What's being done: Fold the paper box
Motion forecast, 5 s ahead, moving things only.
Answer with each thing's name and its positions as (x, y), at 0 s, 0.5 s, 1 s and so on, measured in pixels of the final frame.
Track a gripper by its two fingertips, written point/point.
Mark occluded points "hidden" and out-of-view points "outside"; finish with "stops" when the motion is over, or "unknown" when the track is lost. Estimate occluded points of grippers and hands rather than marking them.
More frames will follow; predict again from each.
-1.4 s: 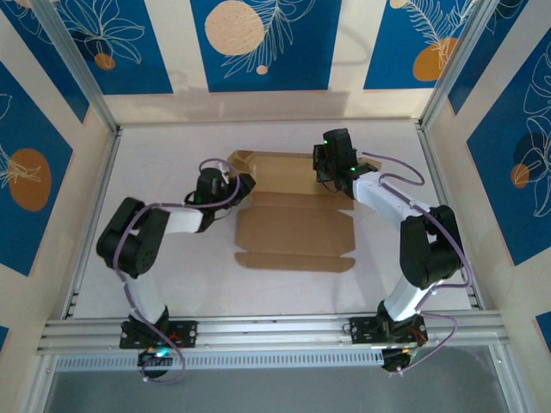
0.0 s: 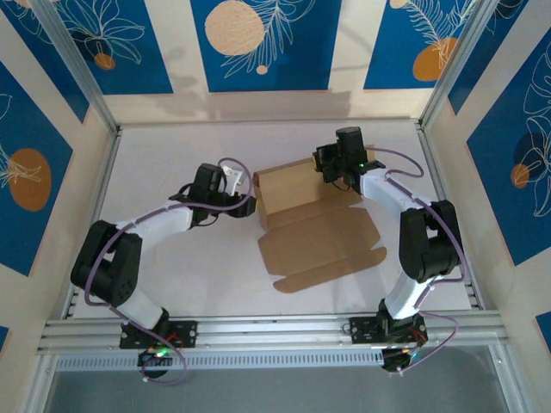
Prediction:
brown cardboard box: (315, 217) (314, 216) (313, 216) (311, 215) (310, 215) (308, 215) (304, 214) (299, 213) (299, 215) (298, 214) (294, 210)
robot's left gripper: (243, 200)/(256, 204) (246, 195)/(261, 201) (249, 192)/(264, 200) (252, 191)/(266, 200) (252, 191)/(267, 200) (252, 190)/(264, 196) (249, 187)/(260, 193) (242, 183)/(258, 192) (243, 183)/(261, 194) (245, 182)/(261, 192) (244, 174)/(254, 180)
robot's right gripper: (314, 158)/(314, 159) (310, 156)/(310, 157) (309, 158)/(309, 159) (309, 158)/(309, 159) (309, 158)/(309, 159) (306, 160)/(306, 161) (308, 165)/(308, 166) stops

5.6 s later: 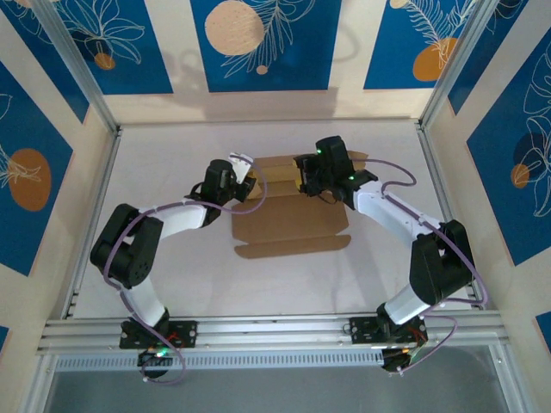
brown cardboard box: (294, 203) (294, 202) (294, 202) (295, 204) (294, 206) (293, 206) (292, 206) (292, 210) (292, 212) stops
robot's left gripper: (241, 171)/(251, 176) (241, 170)/(251, 175) (243, 170)/(254, 177) (244, 170)/(258, 179) (237, 178)/(253, 188) (238, 178)/(255, 188) (237, 179)/(253, 187) (236, 177)/(254, 187) (220, 169)/(238, 178) (193, 183)/(211, 185) (216, 186)/(233, 192)
robot's right gripper: (295, 164)/(298, 179) (294, 155)/(305, 171) (300, 134)/(311, 137) (285, 152)/(289, 153) (288, 152)/(291, 153) (286, 159)/(288, 160) stops

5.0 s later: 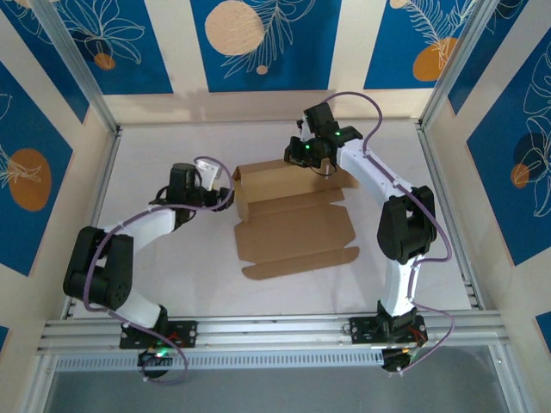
robot's left gripper: (217, 186)/(233, 192) (232, 192)/(250, 202) (236, 187)/(250, 193) (236, 179)/(251, 187) (241, 176)/(255, 185) (230, 176)/(247, 185) (225, 175)/(240, 186) (191, 157)/(207, 161) (207, 162)/(221, 167) (226, 175)/(239, 184) (233, 174)/(247, 186)
robot's right gripper: (286, 159)/(287, 160) (286, 159)/(287, 160) (285, 160)/(286, 160) (282, 160)/(283, 160) (281, 162)/(282, 162) (279, 164)/(280, 164) (279, 164)/(279, 164) stops

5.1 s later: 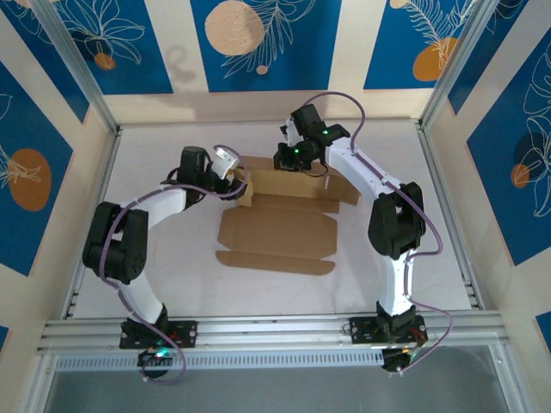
robot's left gripper: (234, 173)/(248, 184) (240, 172)/(246, 177) (243, 173)/(245, 174) (245, 176)/(247, 177) (241, 176)/(255, 184) (244, 178)/(255, 182) (247, 180)/(250, 181) (248, 179)/(249, 179) (241, 185)/(242, 185) stops
robot's right gripper: (275, 167)/(275, 167) (274, 168)/(274, 168) (270, 173)/(271, 173) (267, 177)/(267, 177) (266, 174)/(267, 175) (268, 171)/(268, 171) (268, 171)/(268, 171) (267, 170)/(269, 171) (304, 147)/(315, 153) (324, 164)/(335, 173) (314, 157)/(323, 166)

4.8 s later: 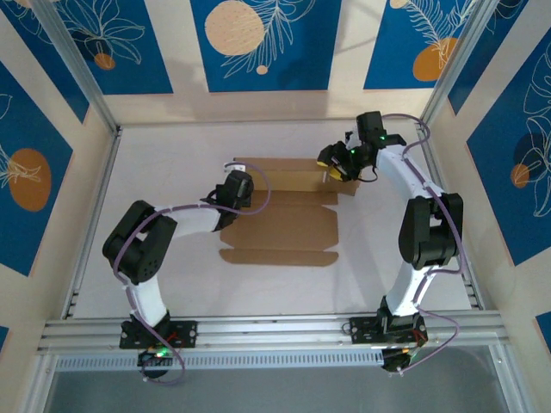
robot's right gripper: (318, 163)/(329, 172) (310, 157)/(314, 165) (306, 154)/(307, 158) (312, 158)/(319, 171) (334, 194)/(335, 194) (333, 188)/(344, 194) (325, 186)/(336, 194) (316, 182)/(322, 187) (312, 186)/(317, 190) (311, 185)/(320, 191) (332, 160)/(342, 165)

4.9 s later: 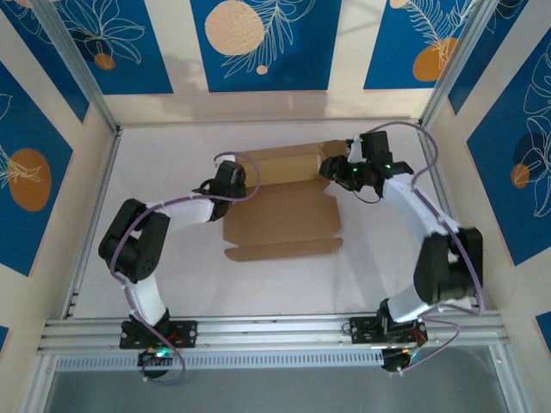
brown cardboard box: (282, 200) (282, 203) (278, 209) (271, 211) (267, 212) (264, 212) (262, 213) (260, 213) (264, 211) (271, 206) (272, 206)
robot's right gripper: (320, 171)/(331, 177) (366, 142)/(376, 149) (350, 168)/(357, 172) (324, 185)/(331, 187) (317, 188)/(327, 187) (314, 193)/(319, 191) (311, 196)/(323, 190) (310, 195)/(315, 192) (307, 195)/(309, 194) (310, 189)/(317, 185) (363, 165)/(368, 165)

